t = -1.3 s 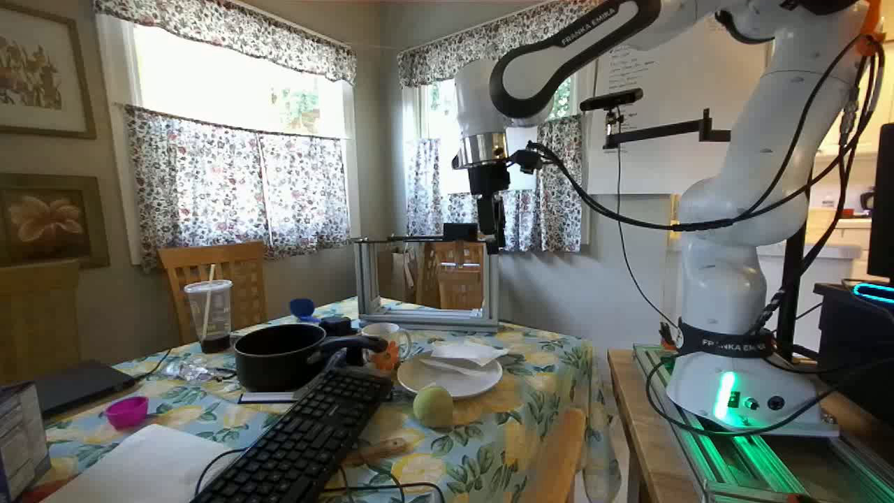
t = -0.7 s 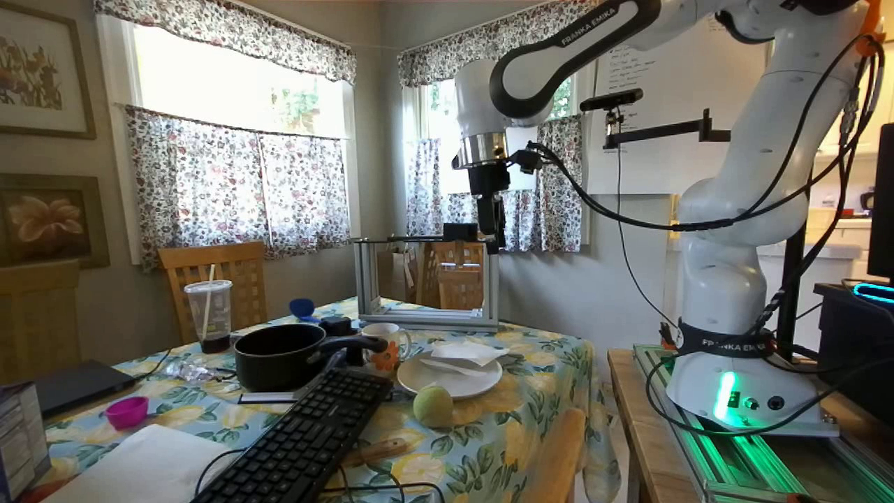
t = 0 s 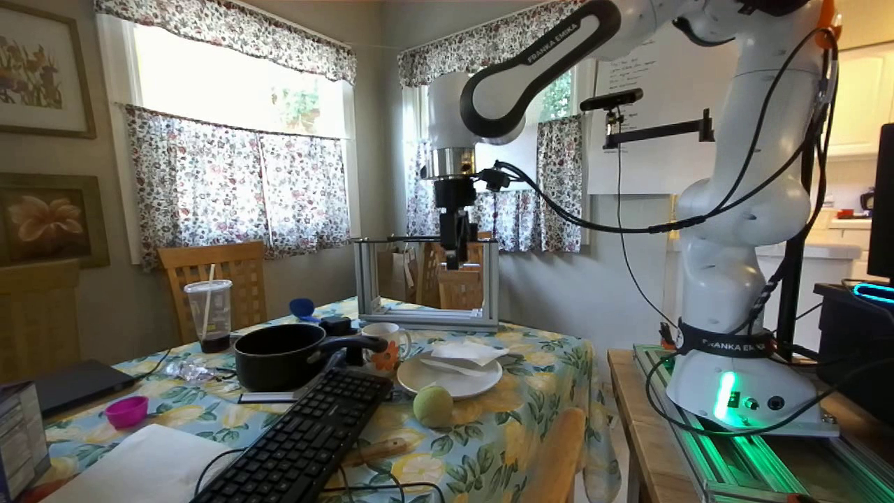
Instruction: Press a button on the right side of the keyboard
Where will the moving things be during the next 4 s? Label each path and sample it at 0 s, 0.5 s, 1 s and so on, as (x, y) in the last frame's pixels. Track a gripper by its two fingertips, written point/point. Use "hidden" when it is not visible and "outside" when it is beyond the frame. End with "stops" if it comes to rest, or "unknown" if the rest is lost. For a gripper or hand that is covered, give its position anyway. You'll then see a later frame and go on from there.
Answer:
gripper: (463, 261)/(453, 269) (404, 292)/(395, 300) (346, 327)/(343, 329) (333, 368)/(333, 369) (331, 388)/(331, 388) (331, 394)/(331, 394) (335, 399)/(334, 399) (323, 385)/(321, 388) (339, 319)/(324, 334)

